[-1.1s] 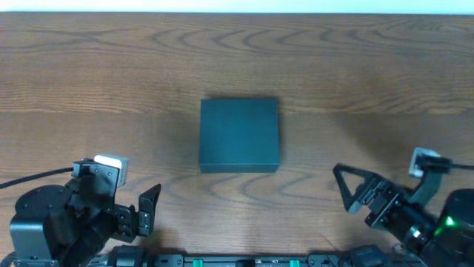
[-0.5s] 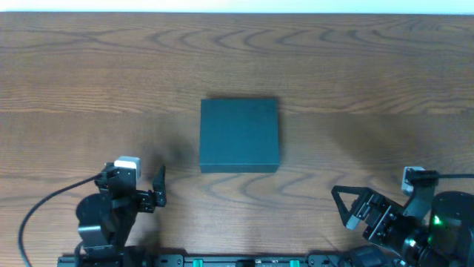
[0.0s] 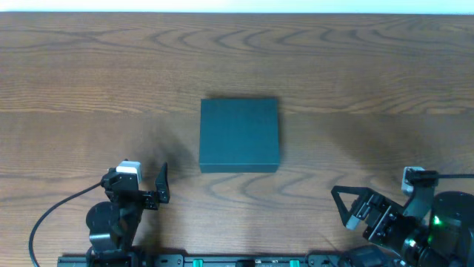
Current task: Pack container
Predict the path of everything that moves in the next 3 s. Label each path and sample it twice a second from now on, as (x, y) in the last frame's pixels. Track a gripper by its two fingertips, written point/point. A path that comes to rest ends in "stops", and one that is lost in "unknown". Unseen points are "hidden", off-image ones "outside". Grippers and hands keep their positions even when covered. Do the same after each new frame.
robot's right gripper: (334, 189)/(365, 205) (334, 189)/(365, 205) (353, 177)/(388, 196) (332, 167)/(372, 169) (322, 183)/(358, 184) stops

